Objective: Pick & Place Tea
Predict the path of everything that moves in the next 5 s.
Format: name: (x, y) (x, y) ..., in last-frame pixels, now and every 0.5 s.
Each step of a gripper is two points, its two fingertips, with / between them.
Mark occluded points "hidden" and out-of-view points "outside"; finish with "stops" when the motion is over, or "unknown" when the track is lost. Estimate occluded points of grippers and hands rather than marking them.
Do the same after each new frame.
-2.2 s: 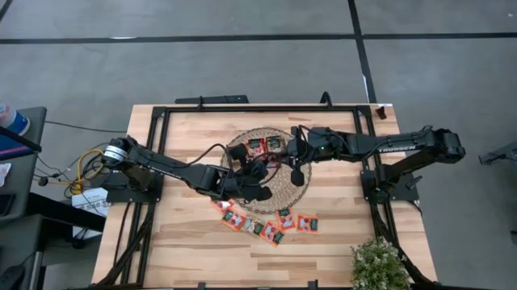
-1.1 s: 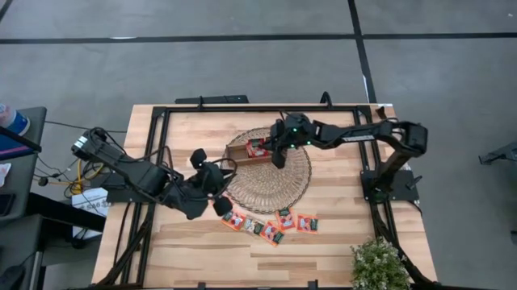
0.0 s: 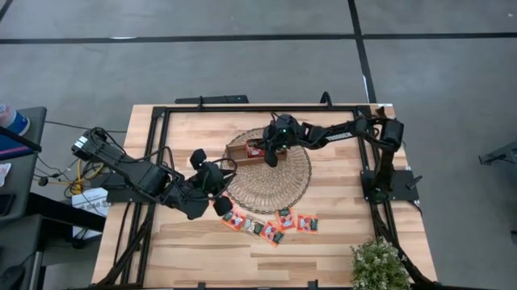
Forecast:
robot's left gripper: (235, 171)/(237, 173) (235, 172)/(237, 174) (235, 172)/(237, 174) (235, 172)/(237, 174) (236, 172)/(237, 175) (236, 173)/(237, 175) (219, 175)/(221, 177) (227, 196)/(229, 198) (212, 201)/(215, 203) (210, 196)/(217, 200) (211, 196)/(218, 199)
robot's right gripper: (254, 147)/(254, 147) (256, 149)/(257, 147) (258, 143)/(259, 137) (256, 153)/(256, 152) (259, 150)/(259, 150) (257, 151)/(257, 151) (262, 146)/(262, 146) (293, 158)/(293, 158) (293, 175)/(293, 175) stops

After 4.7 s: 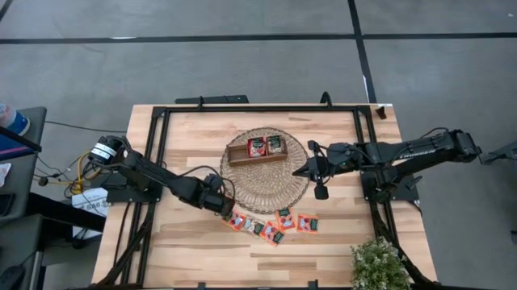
red-orange tea packet: hidden hidden hidden (229, 198) hidden hidden hidden hidden (238, 151) stops
robot's left gripper: (215, 196)/(222, 200) (211, 196)/(217, 199) (215, 196)/(215, 196) (223, 170)/(223, 170) (237, 140)/(237, 140) (239, 139)/(239, 139) (235, 141)/(235, 141) (232, 135)/(235, 140) (231, 157)/(236, 164) (227, 198)/(235, 202) (224, 210)/(231, 214)
robot's right gripper: (292, 175)/(292, 175) (292, 175)/(292, 175) (292, 175)/(292, 175) (291, 174)/(291, 174) (291, 174)/(291, 174) (293, 176)/(293, 176) (293, 176)/(293, 176) (293, 177)/(293, 177) (293, 177)/(293, 177) (294, 182)/(294, 182) (296, 192)/(296, 192)

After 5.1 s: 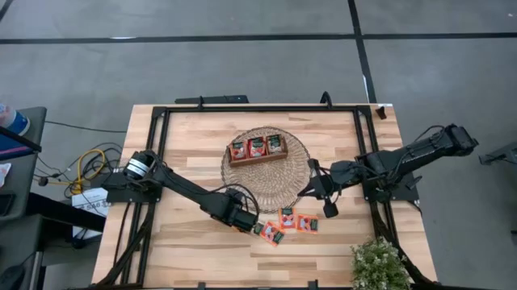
robot's left gripper: (224, 212)/(232, 216) (224, 213)/(231, 217) (221, 211)/(228, 215) (223, 210)/(230, 214) (226, 211)/(233, 215) (224, 213)/(228, 215) (225, 212)/(225, 212) (229, 177)/(229, 177) (233, 137)/(233, 137) stops
robot's right gripper: (297, 196)/(297, 196) (303, 209)/(303, 209) (307, 217)/(307, 217) (306, 216)/(306, 216) (306, 216)/(306, 216) (306, 216)/(306, 216) (306, 216)/(306, 216) (306, 215)/(306, 215) (303, 204)/(303, 204) (299, 193)/(299, 193) (296, 181)/(296, 181)

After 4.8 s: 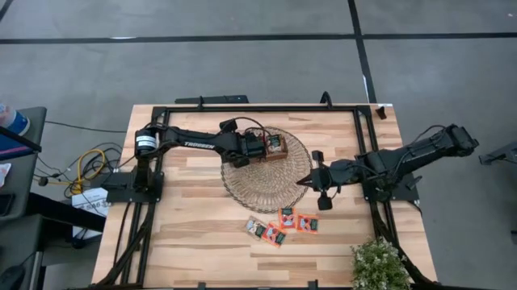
robot's left gripper: (235, 138)/(235, 138) (235, 139)/(235, 139) (234, 139)/(235, 144) (239, 136)/(241, 143) (236, 154)/(240, 162) (240, 166)/(244, 173) (238, 159)/(242, 167) stops
robot's right gripper: (297, 184)/(297, 184) (295, 181)/(295, 181) (295, 181)/(295, 181) (296, 182)/(296, 182) (299, 196)/(299, 196) (303, 210)/(303, 210) (304, 213)/(304, 213) (311, 232)/(311, 232) (314, 236)/(314, 236) (319, 229)/(319, 229) (319, 218)/(319, 218)

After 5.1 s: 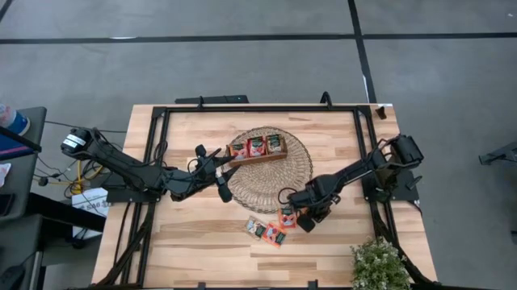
orange tea packet: (306, 219) (306, 219) (305, 219) (305, 219) (305, 219) (305, 219) (305, 219) (304, 217) (302, 215) (283, 198) (259, 177)
robot's left gripper: (236, 157)/(241, 165) (236, 157)/(241, 165) (236, 158)/(241, 165) (236, 158)/(241, 165) (236, 158)/(241, 165) (236, 158)/(241, 165) (237, 158)/(241, 166) (237, 158)/(241, 166) (237, 158)/(241, 166) (237, 158)/(241, 166) (226, 157)/(231, 164)
robot's right gripper: (318, 216)/(318, 216) (314, 198)/(314, 198) (308, 213)/(311, 205) (305, 212)/(310, 200) (306, 213)/(310, 201) (305, 214)/(309, 202) (308, 215)/(311, 203) (307, 214)/(310, 205) (307, 210)/(307, 210) (309, 203)/(309, 203) (276, 160)/(276, 160)

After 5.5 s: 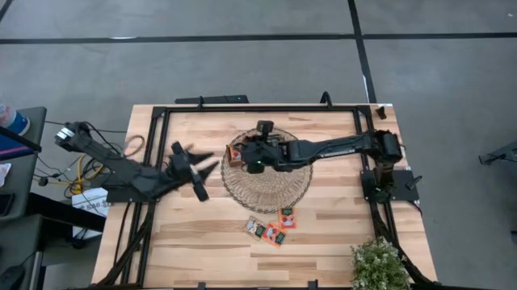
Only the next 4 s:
robot's left gripper: (215, 153)/(220, 160) (190, 131)/(193, 138) (195, 135)/(198, 142) (196, 136)/(199, 143) (201, 144)/(204, 151) (229, 174)/(231, 181) (245, 208)/(245, 216) stops
robot's right gripper: (249, 137)/(249, 137) (234, 144)/(234, 144) (238, 144)/(238, 144) (238, 149)/(237, 145) (258, 148)/(258, 140) (288, 191)/(288, 183) (287, 210)/(286, 202) (290, 211)/(291, 202) (287, 212)/(287, 204)

